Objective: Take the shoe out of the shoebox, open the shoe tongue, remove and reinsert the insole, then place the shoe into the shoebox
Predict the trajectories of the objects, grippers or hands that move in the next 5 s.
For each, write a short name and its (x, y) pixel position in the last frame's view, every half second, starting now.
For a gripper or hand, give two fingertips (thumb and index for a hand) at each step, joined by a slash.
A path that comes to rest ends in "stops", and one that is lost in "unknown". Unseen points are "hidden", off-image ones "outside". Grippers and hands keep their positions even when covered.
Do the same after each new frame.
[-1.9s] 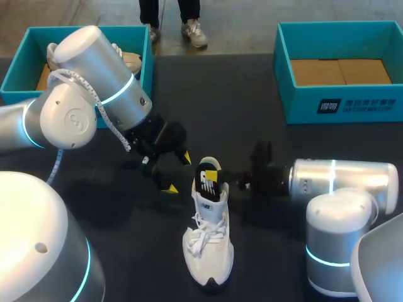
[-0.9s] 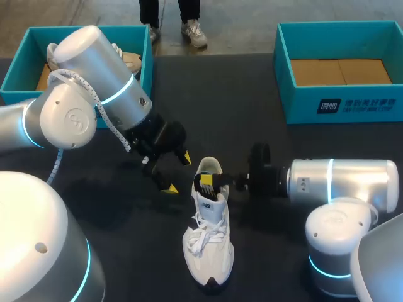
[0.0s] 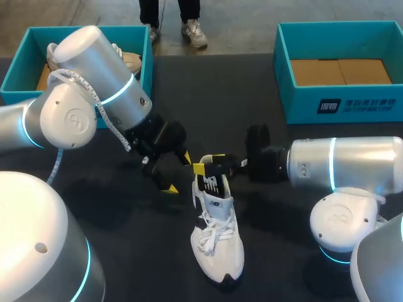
robot's left gripper: (186, 165)/(175, 191) (186, 165)/(175, 191) (187, 166)/(176, 191) (175, 164)/(159, 189) (158, 151)/(136, 174) (153, 149)/(131, 172) (136, 143)/(109, 163) (134, 142)/(105, 160) (129, 136)/(101, 154) stops
robot's right gripper: (195, 169)/(211, 161) (205, 164)/(223, 153) (209, 163)/(228, 153) (199, 170)/(220, 155) (199, 173)/(224, 159) (195, 175)/(223, 161) (194, 182)/(226, 168) (204, 180)/(220, 174) (205, 173)/(205, 173) stops

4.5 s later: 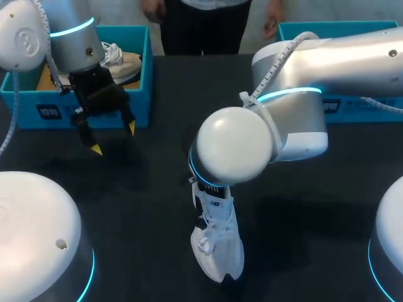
hand on the left: (164, 15)/(160, 23) (171, 17)/(167, 25) (177, 20)/(174, 28) (184, 22)/(181, 30) (185, 23)/(182, 31) (184, 24)/(181, 32) (182, 25)/(179, 33) (180, 26)/(177, 33) (179, 27)/(176, 34) (185, 30)/(184, 39) (190, 45)/(189, 54)
hand on the right: (265, 29)/(265, 38) (264, 26)/(263, 35) (263, 23)/(262, 31) (261, 21)/(260, 28) (261, 21)/(260, 29) (259, 22)/(258, 29) (258, 23)/(256, 30) (256, 24)/(255, 32) (255, 25)/(254, 32) (240, 27)/(242, 38) (220, 38)/(229, 60)
robot's right gripper: (202, 170)/(202, 170) (205, 172)/(205, 172) (208, 176)/(208, 176) (209, 182)/(209, 182) (208, 183)/(208, 183) (206, 171)/(206, 171) (208, 170)/(208, 170) (209, 172)/(209, 172) (208, 170)/(208, 170) (215, 172)/(215, 172) (215, 181)/(215, 181)

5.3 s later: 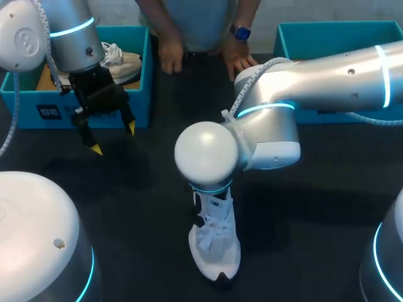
hand on the left: (182, 61)/(178, 72) (184, 62)/(179, 73) (185, 56)/(180, 67) (184, 39)/(179, 49) (183, 22)/(179, 31) (149, 11)/(145, 17) (114, 4)/(110, 9) (107, 9)/(104, 14) outside outside outside
hand on the right: (216, 53)/(232, 80) (220, 59)/(232, 80) (227, 57)/(234, 75) (236, 44)/(241, 60) (245, 30)/(248, 46) (207, 16)/(209, 29) (173, 8)/(176, 18) (190, 21)/(195, 32) (156, 33)/(160, 46) (149, 27)/(155, 36) (140, 25)/(149, 34)
robot's right gripper: (214, 185)/(214, 185) (213, 190)/(213, 190) (211, 172)/(211, 172) (214, 169)/(214, 169) (211, 182)/(211, 182) (212, 192)/(212, 192) (215, 174)/(215, 174) (218, 175)/(218, 175) (212, 178)/(212, 178) (215, 175)/(215, 175) (218, 178)/(218, 178)

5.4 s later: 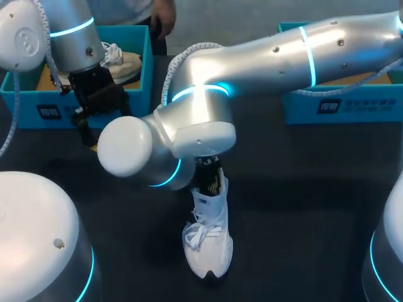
hand on the right: (152, 29)/(159, 38) (156, 28)/(163, 37) (160, 27)/(166, 37) stops
robot's left gripper: (128, 134)/(101, 153) (128, 134)/(101, 153) (127, 137)/(98, 154) (125, 133)/(97, 151) (111, 127)/(85, 148) (106, 127)/(81, 148) stops
robot's right gripper: (211, 183)/(211, 183) (219, 173)/(219, 173) (221, 176)/(221, 176) (218, 179)/(218, 179) (214, 183)/(214, 183) (211, 178)/(211, 178) (214, 170)/(214, 170) (214, 178)/(214, 178) (208, 190)/(208, 190) (212, 198)/(212, 198) (212, 193)/(212, 193)

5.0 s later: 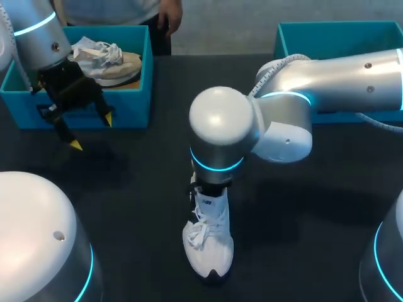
robot's right gripper: (212, 193)/(212, 193) (213, 189)/(213, 189) (205, 190)/(205, 190) (204, 190)/(204, 190) (207, 185)/(207, 185) (209, 188)/(209, 188) (206, 194)/(211, 192) (200, 197)/(212, 194) (187, 202)/(221, 194) (185, 209)/(220, 202) (189, 213)/(226, 204)

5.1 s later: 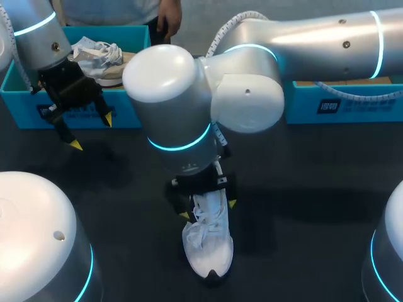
hand on the right: (159, 31)/(166, 40) (159, 31)/(166, 41) (170, 41)/(183, 48) (168, 55)/(188, 63) (162, 65)/(187, 73) (167, 57)/(186, 67) (147, 27)/(157, 35) (117, 6)/(125, 15) outside outside outside
robot's right gripper: (190, 215)/(227, 206) (192, 215)/(215, 207) (197, 219)/(208, 215) (201, 212)/(211, 209) (207, 200)/(214, 199) (205, 201)/(214, 199) (192, 190)/(205, 184) (190, 184)/(212, 157) (199, 185)/(205, 153) (195, 170)/(195, 140) (201, 170)/(201, 140)

